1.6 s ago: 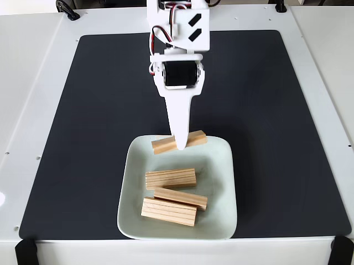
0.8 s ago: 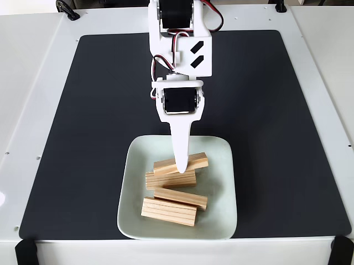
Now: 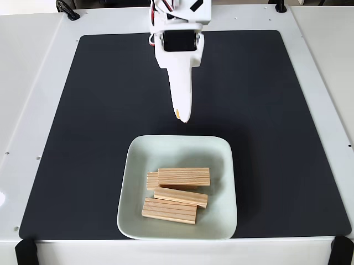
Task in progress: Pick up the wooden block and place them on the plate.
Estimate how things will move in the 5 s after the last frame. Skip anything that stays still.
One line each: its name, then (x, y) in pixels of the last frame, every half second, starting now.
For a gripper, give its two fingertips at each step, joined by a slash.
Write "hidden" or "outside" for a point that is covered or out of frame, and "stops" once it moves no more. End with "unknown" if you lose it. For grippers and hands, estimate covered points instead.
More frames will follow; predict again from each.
gripper: (179, 118)/(180, 126) (181, 61)/(181, 60) (188, 45)/(188, 43) (191, 57)/(191, 56) (189, 61)/(189, 61) stops

